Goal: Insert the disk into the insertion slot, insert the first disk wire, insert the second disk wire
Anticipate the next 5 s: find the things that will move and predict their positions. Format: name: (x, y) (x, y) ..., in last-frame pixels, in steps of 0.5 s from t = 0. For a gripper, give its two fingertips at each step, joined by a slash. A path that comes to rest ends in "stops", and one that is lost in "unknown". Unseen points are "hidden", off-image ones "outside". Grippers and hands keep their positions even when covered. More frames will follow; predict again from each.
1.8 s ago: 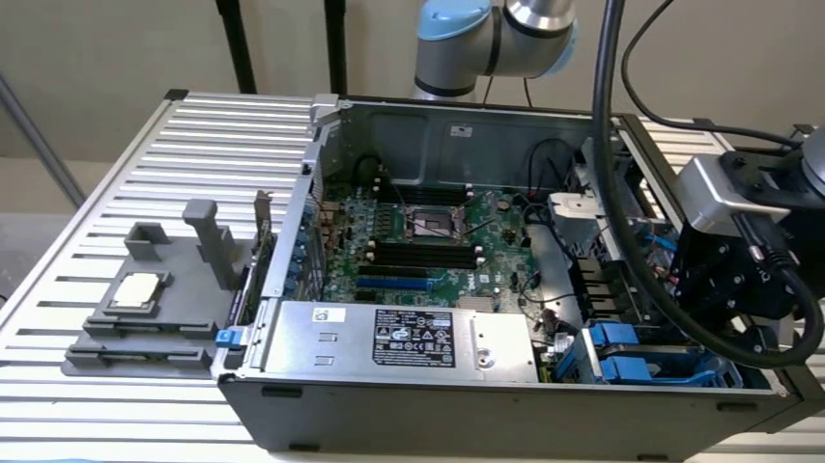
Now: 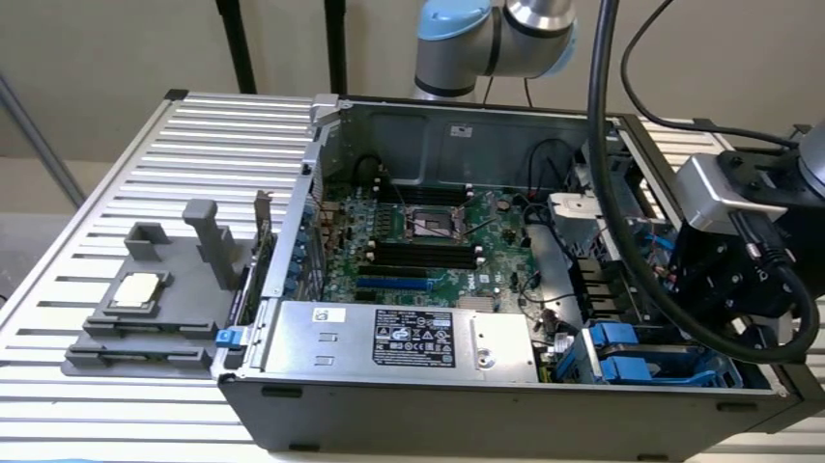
multicolored disk power cable with black connector: (666, 296) (666, 292) (664, 291) (661, 292) (661, 292) (661, 292) (662, 289) (666, 282) (667, 275) (663, 271) (661, 271)
gripper: (666, 319)/(670, 329) (671, 310)/(677, 326) (668, 307)/(674, 322) (663, 307)/(669, 322) (663, 307)/(669, 322) (663, 307)/(669, 322) (664, 306)/(669, 322) (678, 293)/(684, 309) (688, 279)/(695, 296) (675, 268)/(681, 284) (671, 273)/(677, 289)

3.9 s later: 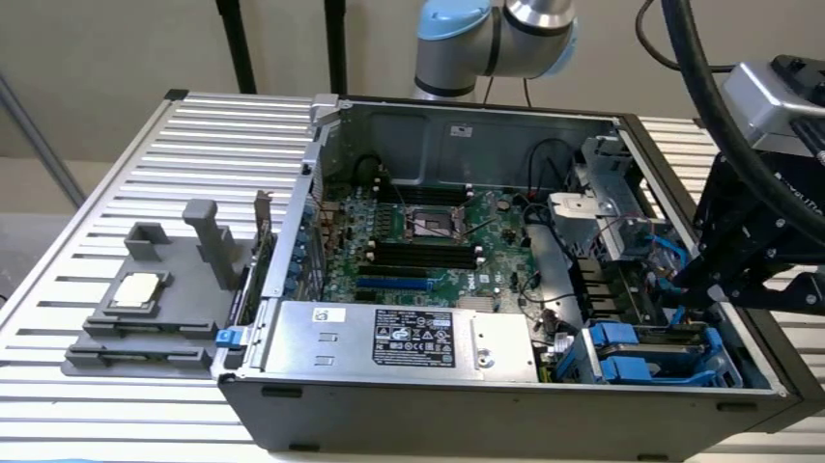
multicolored disk power cable with black connector: (668, 275) (664, 272) (661, 271) (660, 272) (658, 274) (657, 274) (656, 279) (654, 286) stops
gripper: (688, 281)/(695, 297) (678, 270)/(685, 285) (671, 272)/(678, 287) (668, 280)/(674, 295) (663, 285)/(669, 301) (661, 287)/(666, 300) (660, 294)/(663, 301) (659, 309)/(662, 315) (655, 316)/(657, 322) stops

